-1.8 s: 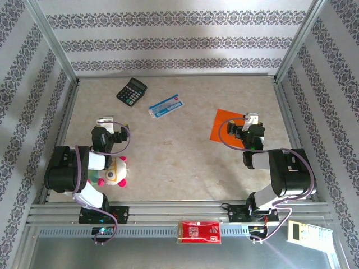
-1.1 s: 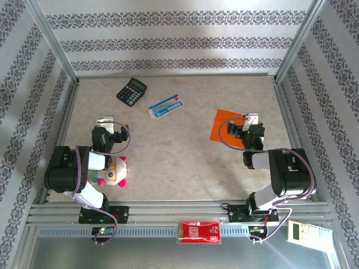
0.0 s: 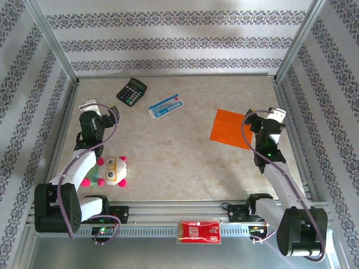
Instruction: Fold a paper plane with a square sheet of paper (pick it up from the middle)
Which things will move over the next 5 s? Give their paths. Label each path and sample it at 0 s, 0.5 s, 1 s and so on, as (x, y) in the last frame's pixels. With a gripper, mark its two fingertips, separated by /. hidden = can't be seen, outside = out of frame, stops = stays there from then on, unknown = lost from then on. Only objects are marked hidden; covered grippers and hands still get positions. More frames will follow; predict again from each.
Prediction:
orange square paper sheet: (233, 129) (233, 129) (233, 129) (226, 132) (196, 139) (176, 144) stops
robot's left gripper: (92, 113)/(112, 108) (106, 118)/(125, 113) (130, 123)/(149, 121) (134, 125)/(152, 123) (129, 129)/(147, 125) (138, 139)/(156, 134) (159, 144)/(178, 140) (162, 143)/(181, 141) (166, 140)/(183, 145) (165, 135)/(183, 140) (167, 136)/(184, 141)
robot's right gripper: (254, 111)/(274, 119) (235, 113)/(255, 119) (221, 123)/(234, 127) (214, 125)/(224, 130) (181, 137)/(191, 143) (179, 118)/(188, 126) (214, 121)/(225, 129) (214, 124)/(225, 131) (218, 123)/(229, 131) (221, 125)/(231, 133) (221, 126)/(231, 134)

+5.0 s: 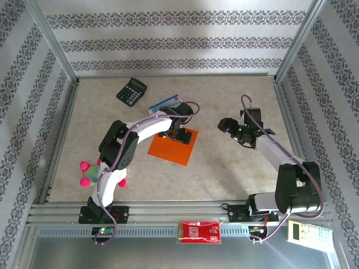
orange square paper sheet: (173, 143) (173, 143) (173, 143) (173, 143) (175, 143) (184, 145) (194, 144) (188, 151) (187, 152) stops
robot's left gripper: (167, 136)/(184, 141) (165, 138)/(183, 144) (165, 139)/(183, 144) (165, 139)/(182, 144) (167, 139)/(181, 144) (185, 144)/(191, 144) (190, 144)/(193, 142) (183, 152)/(187, 150) (182, 152)/(187, 150) (179, 151)/(186, 150) (177, 151)/(182, 150)
robot's right gripper: (221, 126)/(231, 134) (221, 126)/(231, 134) (221, 127)/(231, 135) (220, 127)/(231, 135) (220, 127)/(231, 135) (222, 128)/(232, 136) (220, 126)/(232, 133) (204, 137)/(216, 141) (195, 149)/(200, 150) (193, 150)/(196, 151) (192, 149)/(196, 150)

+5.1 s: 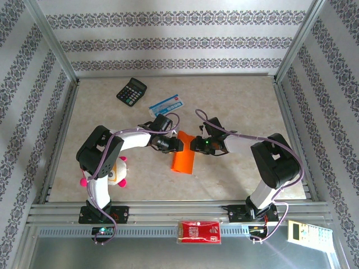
robot's left gripper: (177, 151)/(182, 150) (176, 151)/(181, 150) (176, 151)/(181, 150) (176, 151)/(182, 149) (175, 151)/(181, 150) (174, 152)/(179, 151) (173, 152)/(179, 152) (173, 152)/(179, 152) (172, 152)/(182, 152) (168, 154)/(177, 154) (169, 154)/(175, 154)
robot's right gripper: (191, 148)/(196, 149) (192, 144)/(196, 145) (191, 149)/(192, 149) (189, 150)/(190, 150) (187, 147)/(187, 147) (191, 145)/(193, 146) (195, 143)/(196, 144) (189, 141)/(191, 142) stops

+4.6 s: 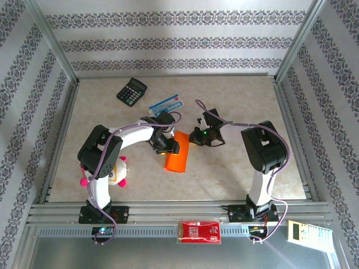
robot's right gripper: (189, 142)/(190, 142) (190, 139)/(192, 140) (195, 139)/(198, 140) (198, 140)/(201, 141) stops

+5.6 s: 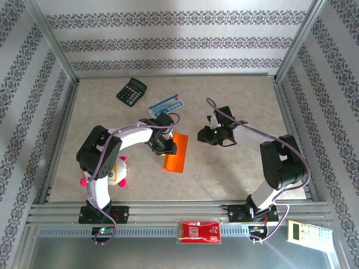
robot's right gripper: (198, 139)/(202, 140) (198, 139)/(202, 140) (198, 139)/(202, 140) (198, 139)/(202, 140) (198, 140)/(201, 141) (197, 140)/(201, 141) (196, 141)/(200, 142) (195, 142)/(199, 143) (192, 142)/(193, 142) (184, 148)/(184, 148) (183, 150)/(183, 150)

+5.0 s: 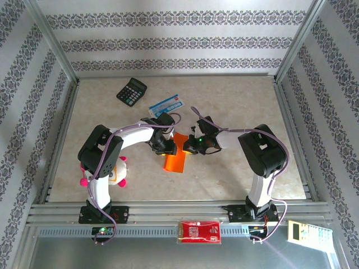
robot's left gripper: (168, 155)/(173, 155) (168, 155)/(173, 155) (168, 155)/(176, 155) (165, 149)/(175, 149) (176, 150)/(179, 149) (172, 151)/(175, 150) (170, 153)/(173, 152) (168, 157)/(171, 156) (167, 159)/(170, 158) (165, 163)/(169, 162) (164, 167)/(167, 166)

